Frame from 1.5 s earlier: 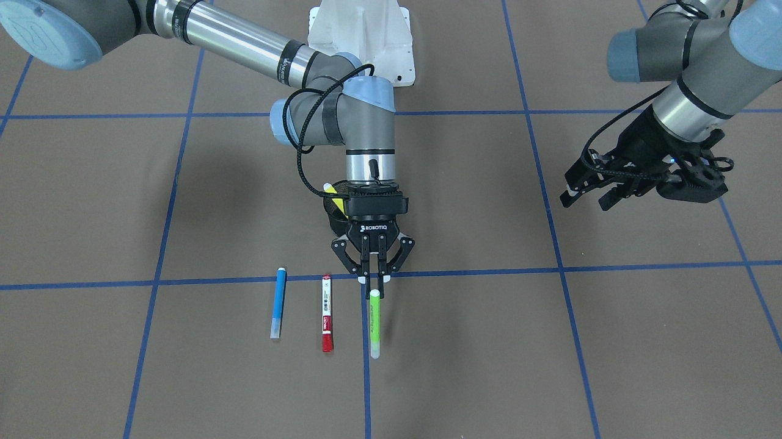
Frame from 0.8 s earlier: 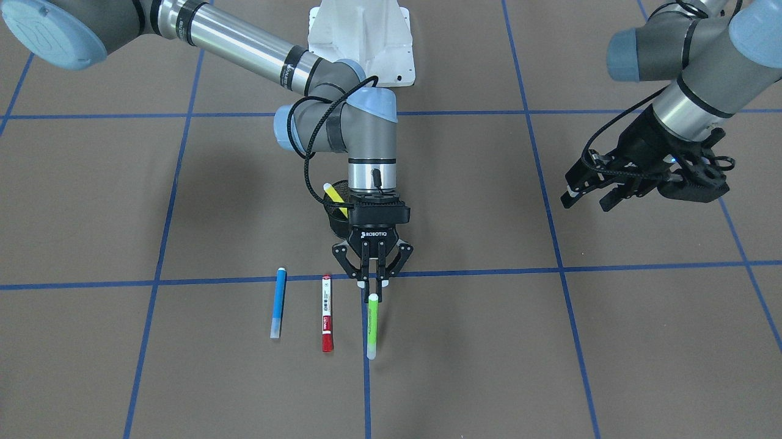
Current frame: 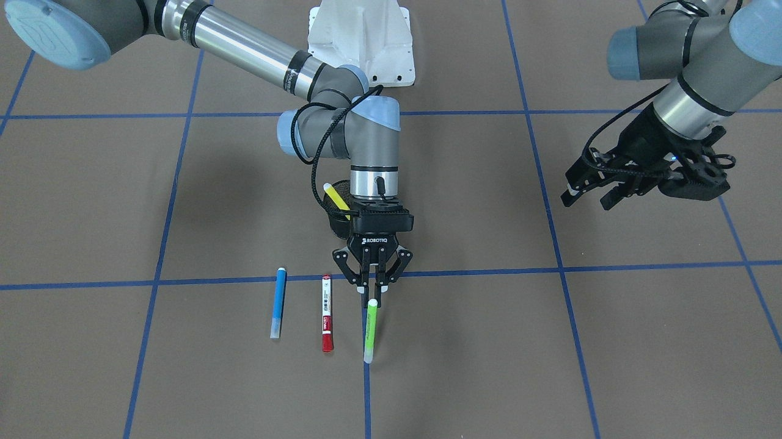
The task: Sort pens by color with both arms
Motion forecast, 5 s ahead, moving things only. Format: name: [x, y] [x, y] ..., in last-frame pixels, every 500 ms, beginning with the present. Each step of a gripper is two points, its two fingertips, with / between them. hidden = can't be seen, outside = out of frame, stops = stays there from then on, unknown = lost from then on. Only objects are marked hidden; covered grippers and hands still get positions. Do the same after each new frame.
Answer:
green highlighter pen: [370, 330] [369, 324] [368, 318] stops
robot's left gripper: [602, 207]/[566, 203] [603, 206]/[566, 203] [601, 205]/[564, 202] [575, 203]/[539, 205] [489, 187]/[449, 200] [399, 167]/[356, 188] [339, 176]/[298, 205] [341, 182]/[303, 212] [347, 182]/[312, 209] [342, 182]/[317, 202] [333, 190]/[326, 196]
robot's right gripper: [375, 307]/[366, 308] [380, 306]/[363, 307] [400, 294]/[369, 298] [380, 252]/[324, 263] [236, 244]/[177, 253] [111, 252]/[51, 261] [68, 256]/[8, 263] [57, 256]/outside stops

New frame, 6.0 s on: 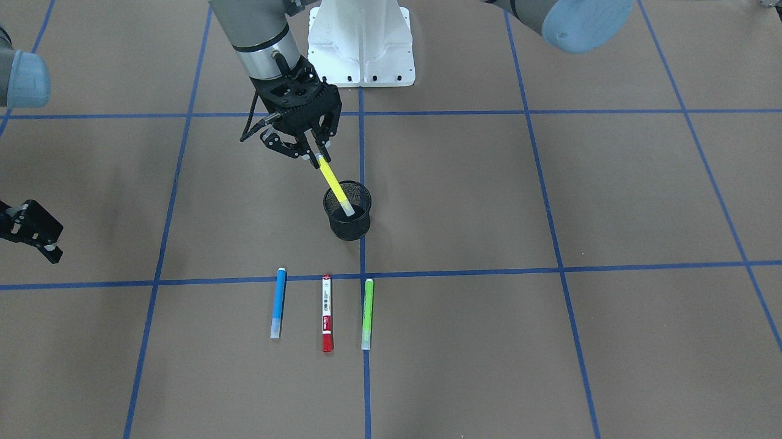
yellow highlighter pen: [335, 185] [364, 225] [394, 265] [415, 298] [430, 325] [429, 332] [420, 327] stops
robot's left gripper: [326, 163]/[318, 167] [365, 184]/[356, 188] [407, 248]/[398, 249] [436, 301]/[427, 301] [443, 310]/[435, 311] [435, 305]/[426, 305] [431, 299]/[418, 300] [444, 289]/[398, 290] [482, 261]/[431, 263] [609, 233]/[553, 235] [728, 213]/[671, 210]
robot's right gripper: [57, 260]/outside [59, 259]/outside [58, 260]/outside [61, 256]/outside [62, 256]/outside [63, 256]/outside [63, 257]/outside [63, 257]/outside [64, 261]/outside [51, 275]/outside [0, 281]/outside

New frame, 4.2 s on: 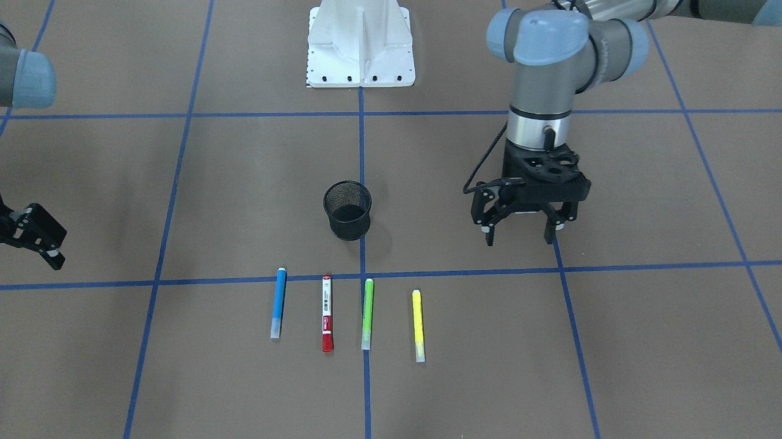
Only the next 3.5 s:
robot's left gripper: [542, 244]/[488, 246] [667, 225]/[610, 225] [768, 208]/[711, 202] outside/[756, 184] outside/[760, 176] outside/[769, 172] outside/[780, 169] outside/[779, 167]
robot's right gripper: [60, 266]/outside [31, 281]/outside outside outside outside outside outside outside

